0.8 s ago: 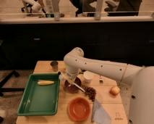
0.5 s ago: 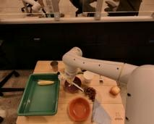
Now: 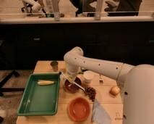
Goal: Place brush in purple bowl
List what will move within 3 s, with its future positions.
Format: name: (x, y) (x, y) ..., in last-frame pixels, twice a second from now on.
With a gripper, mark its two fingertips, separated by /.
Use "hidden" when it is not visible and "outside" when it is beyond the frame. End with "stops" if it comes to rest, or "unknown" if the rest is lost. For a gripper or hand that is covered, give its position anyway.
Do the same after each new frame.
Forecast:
robot's right gripper: (71, 81)/(71, 80) (71, 81)/(72, 80) (71, 81)/(72, 80) (71, 81)/(72, 80) (70, 83)/(73, 79) (67, 86)/(76, 76) (67, 86)/(76, 76)

